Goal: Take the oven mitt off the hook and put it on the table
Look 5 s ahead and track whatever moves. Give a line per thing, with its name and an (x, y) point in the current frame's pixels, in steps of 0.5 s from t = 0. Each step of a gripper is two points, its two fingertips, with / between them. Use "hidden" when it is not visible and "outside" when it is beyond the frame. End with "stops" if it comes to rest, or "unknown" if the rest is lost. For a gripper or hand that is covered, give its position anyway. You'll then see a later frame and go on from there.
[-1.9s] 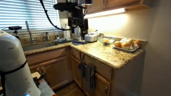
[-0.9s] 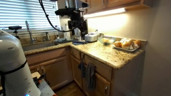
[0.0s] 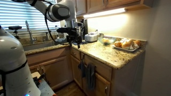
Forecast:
gripper: (79, 48)/(72, 47) (79, 49)/(72, 47) (77, 54)/(71, 51) (75, 58)/(70, 55) (75, 59)/(70, 56) (76, 61)/(71, 58) (76, 63)/(71, 59) (77, 65)/(72, 63) (79, 67)/(74, 64) (83, 68)/(78, 66) (86, 68)/(80, 66)

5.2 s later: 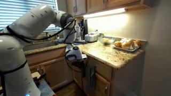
dark blue oven mitt: (83, 69) (83, 69) (81, 69) (80, 69) (77, 69) (76, 66) (76, 59) (80, 52) (84, 47) (86, 48) (88, 48)
gripper: (85, 68)/(81, 67) (84, 68)/(82, 67) (82, 68)/(81, 68) (80, 67)/(80, 67) (77, 66)/(76, 66) (76, 64)/(75, 64) (77, 57)/(76, 57) (81, 50)/(80, 49) (88, 44)/(87, 44) (90, 46)/(89, 46) (91, 46)/(87, 46)

